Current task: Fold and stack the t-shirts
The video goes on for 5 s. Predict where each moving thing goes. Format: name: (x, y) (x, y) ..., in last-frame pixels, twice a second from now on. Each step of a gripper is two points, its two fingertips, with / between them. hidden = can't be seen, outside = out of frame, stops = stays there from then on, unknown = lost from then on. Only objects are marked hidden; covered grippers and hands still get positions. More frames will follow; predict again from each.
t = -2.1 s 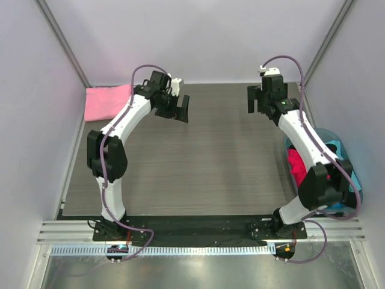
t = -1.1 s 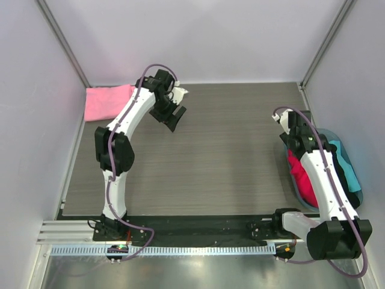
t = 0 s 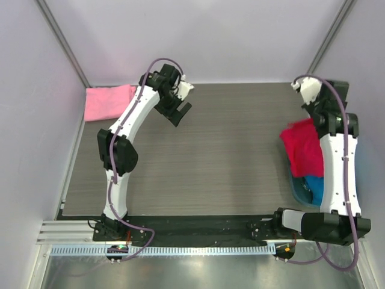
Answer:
red t-shirt: (306, 148) (283, 89) (197, 131) (191, 145) (191, 146) (190, 146) (189, 143) (185, 137) (196, 143) (209, 154) (209, 155)
robot's left gripper: (164, 115)/(177, 125) (139, 85)/(160, 93) (119, 102)/(141, 105) (103, 107)/(127, 109) (79, 117)/(105, 116) (80, 121)/(105, 119) (82, 126)/(107, 124) (89, 121)/(111, 119) (106, 122)/(124, 122) (145, 141)/(157, 142) (154, 141)/(162, 142)
robot's right gripper: (327, 113)/(327, 113) (290, 60)/(290, 60) (225, 107)/(230, 98) (182, 136)/(186, 128) (173, 147)/(178, 139) (175, 147)/(177, 144) (174, 134)/(174, 134) (170, 83)/(170, 83) (220, 78)/(220, 78) (244, 123)/(244, 123) (250, 123)/(250, 123)

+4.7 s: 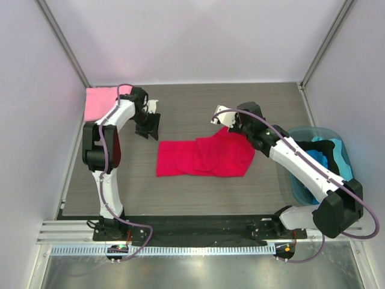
red t-shirt: (209, 155) (209, 155) (207, 151) (205, 122) (189, 132) (193, 149) (197, 150) (197, 150) (197, 150) (197, 149) (198, 141)
robot's left gripper: (150, 139)/(158, 139) (158, 143)/(164, 144) (161, 145)/(161, 145) (149, 100)/(149, 100) (137, 101)/(137, 101) (138, 118)/(139, 118) (126, 129)/(139, 133) (118, 129)/(131, 133) (119, 131)/(131, 135) (118, 130)/(131, 134) (119, 128)/(131, 132)
robot's right gripper: (246, 120)/(246, 120) (251, 124)/(251, 124) (254, 123)/(254, 123) (256, 93)/(256, 93) (267, 120)/(267, 120) (254, 121)/(260, 114) (220, 122)/(223, 118) (208, 124)/(211, 120) (205, 132)/(209, 128) (202, 132)/(203, 132) (203, 118)/(203, 118)

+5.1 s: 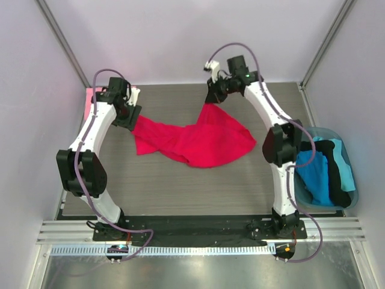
red t-shirt: (198, 138) (193, 112) (202, 123) (202, 123) (202, 123) (202, 123) (202, 123) (200, 120) (203, 113) (248, 114) (214, 161)
robot's left gripper: (119, 126)/(132, 130) (126, 126)/(140, 130) (156, 135)/(164, 138) (157, 135)/(164, 137) (158, 136)/(162, 137) (157, 137)/(162, 139) (159, 141)/(161, 142) (160, 138)/(160, 138) (138, 84)/(138, 84) (103, 84)/(103, 84) (141, 109)/(141, 109)
robot's right gripper: (206, 100)/(206, 100) (224, 62)/(224, 62) (224, 81)/(224, 81) (226, 81)/(226, 81) (226, 81)/(226, 81) (227, 81)/(227, 81) (228, 80)/(228, 80) (231, 78)/(231, 78) (264, 47)/(264, 47) (337, 38)/(337, 38) (260, 84)/(260, 84)

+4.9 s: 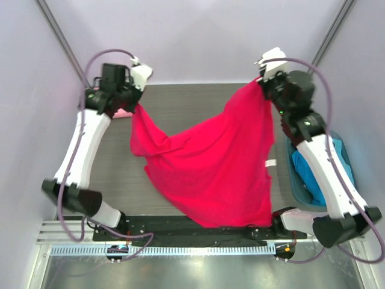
red t-shirt: (215, 160) (211, 166) (215, 165) (216, 158) (215, 130) (222, 107) (223, 131) (214, 163) (208, 178) (206, 173) (206, 172)
robot's left gripper: (136, 103)/(136, 103) (145, 112)/(145, 112) (147, 140)/(147, 140) (147, 144)/(147, 144) (127, 79)/(127, 79) (103, 71)/(103, 71) (75, 78)/(75, 78) (137, 121)/(137, 121) (149, 136)/(149, 136) (144, 114)/(148, 115) (145, 124)/(150, 125)
robot's right gripper: (265, 75)/(265, 75) (267, 87)/(267, 87) (261, 109)/(261, 109) (261, 121)/(261, 121) (286, 55)/(286, 55) (318, 40)/(318, 40) (369, 47)/(369, 47) (268, 87)/(268, 87) (251, 108)/(251, 108) (246, 99)/(246, 99) (244, 100)/(244, 100)

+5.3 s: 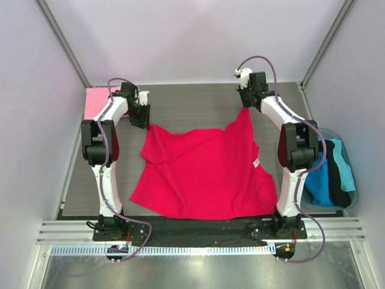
robot's left gripper: (145, 128)/(150, 129) (146, 128)/(150, 128) (149, 126)/(150, 126) (149, 126)/(152, 125) (151, 128)/(153, 127) (153, 128)/(153, 128) (142, 110)/(142, 110) (155, 121)/(158, 121) (150, 129)/(155, 130) stops

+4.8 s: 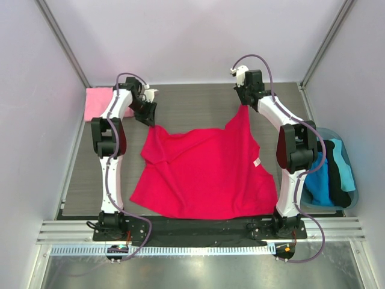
red t-shirt: (206, 172) (206, 172) (204, 164) (199, 124) (229, 114) (217, 148) (201, 170) (199, 162) (200, 150) stops
robot's left gripper: (151, 126)/(155, 127) (152, 128)/(154, 128) (148, 120)/(148, 120) (123, 99)/(123, 99) (98, 112)/(98, 112) (70, 96)/(70, 96) (120, 93)/(120, 93) (136, 108)/(136, 108) (137, 99)/(137, 99) (137, 93)/(137, 93) (139, 95)/(139, 95)
robot's right gripper: (244, 97)/(244, 97) (244, 97)/(244, 97) (245, 95)/(245, 95) (278, 53)/(278, 53) (321, 69)/(321, 69) outside (259, 73)/(259, 73) (249, 83)/(249, 83) (248, 80)/(248, 80) (252, 82)/(252, 82) (260, 85)/(260, 85)

